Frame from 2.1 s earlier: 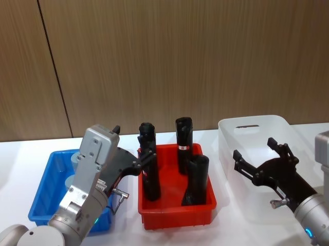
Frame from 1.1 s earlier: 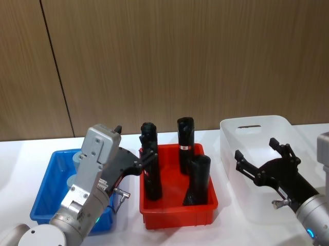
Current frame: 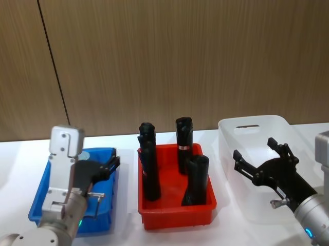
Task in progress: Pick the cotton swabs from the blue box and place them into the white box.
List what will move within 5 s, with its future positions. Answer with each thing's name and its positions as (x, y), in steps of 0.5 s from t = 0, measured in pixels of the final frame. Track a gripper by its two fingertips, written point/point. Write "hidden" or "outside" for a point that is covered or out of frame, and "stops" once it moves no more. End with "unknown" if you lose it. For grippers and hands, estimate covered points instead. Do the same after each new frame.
cotton swab jar with light blue lid: hidden hidden hidden (79, 191) (79, 191) (79, 191) (79, 191) (79, 188) (80, 176) (99, 166) (119, 155)
robot's left gripper: (78, 151)/(113, 155) (62, 169)/(96, 168) (58, 180)/(91, 177) (56, 185)/(89, 183) (57, 187)/(88, 185) (61, 187)/(92, 185) (64, 188)/(91, 186) (68, 186)/(87, 185) (66, 171)/(87, 171) (79, 149)/(100, 153) (102, 138)/(123, 146)

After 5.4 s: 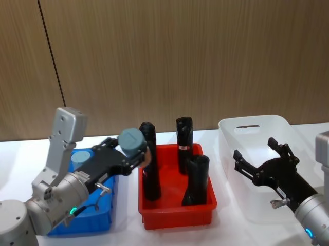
cotton swab jar with light blue lid: (135, 147) (162, 156) (170, 162) (169, 163) (167, 163) stops
robot's left gripper: (125, 140)/(144, 148) (154, 146)/(170, 159) (162, 152)/(177, 166) (161, 152)/(175, 166) stops
robot's right gripper: (236, 151)/(269, 139) (236, 151)/(269, 139) (236, 151)/(269, 139) (236, 151)/(269, 139) (231, 155)/(262, 141) (220, 165)/(248, 145) (203, 176)/(224, 151) (184, 182)/(203, 156) (175, 185)/(193, 159) (168, 183)/(186, 157) (160, 184)/(177, 157)

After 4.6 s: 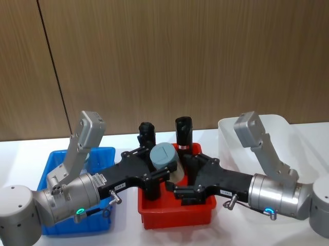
cotton swab jar with light blue lid: (167, 163) (166, 163) (166, 163) (167, 163) (167, 163) (169, 162) (183, 151) (206, 133) (230, 122) (251, 124) (261, 139)
robot's right gripper: (166, 183)/(184, 157) (158, 184)/(176, 157) (154, 181)/(172, 154) (154, 178)/(172, 153) (156, 176)/(167, 159) (158, 175)/(169, 158) (172, 163)/(183, 147) (196, 142)/(209, 128) (218, 130)/(232, 117) (237, 131)/(252, 121) (250, 138)/(266, 128)

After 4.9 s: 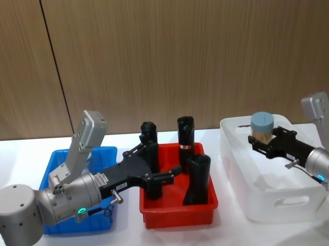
cotton swab jar with light blue lid: (262, 129) (256, 176) (255, 186) (255, 186) (255, 186) (255, 186) (255, 186) (255, 186) (255, 186) (255, 186) hidden
robot's left gripper: (156, 148)/(178, 170) (156, 148)/(178, 170) (156, 148)/(177, 170) (150, 145)/(174, 166) (141, 141)/(169, 160) (131, 136)/(161, 153) (120, 131)/(153, 147) stops
robot's right gripper: (249, 137)/(264, 127) (251, 140)/(274, 127) (251, 139)/(274, 125) (246, 143)/(270, 128) (241, 146)/(267, 132) (237, 149)/(266, 136) (236, 151)/(268, 139) (236, 151)/(269, 140) (235, 152)/(268, 139) (220, 160)/(250, 145) (206, 167)/(232, 152)

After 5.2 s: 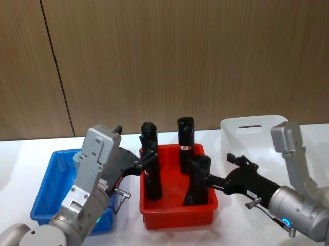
black roll of garbage bags: (196, 182) (196, 182) (196, 182) (196, 182) (199, 175) (204, 158) (210, 141) (226, 117) (246, 107) (258, 120) (264, 142)
robot's right gripper: (201, 170)/(226, 155) (191, 174)/(215, 159) (189, 171)/(212, 157) (187, 171)/(210, 157) (190, 168)/(204, 160) (192, 157)/(202, 151) (204, 127)/(213, 122) (228, 95)/(238, 91) (249, 87)/(259, 83) (263, 97)/(273, 93) (264, 105)/(282, 98)

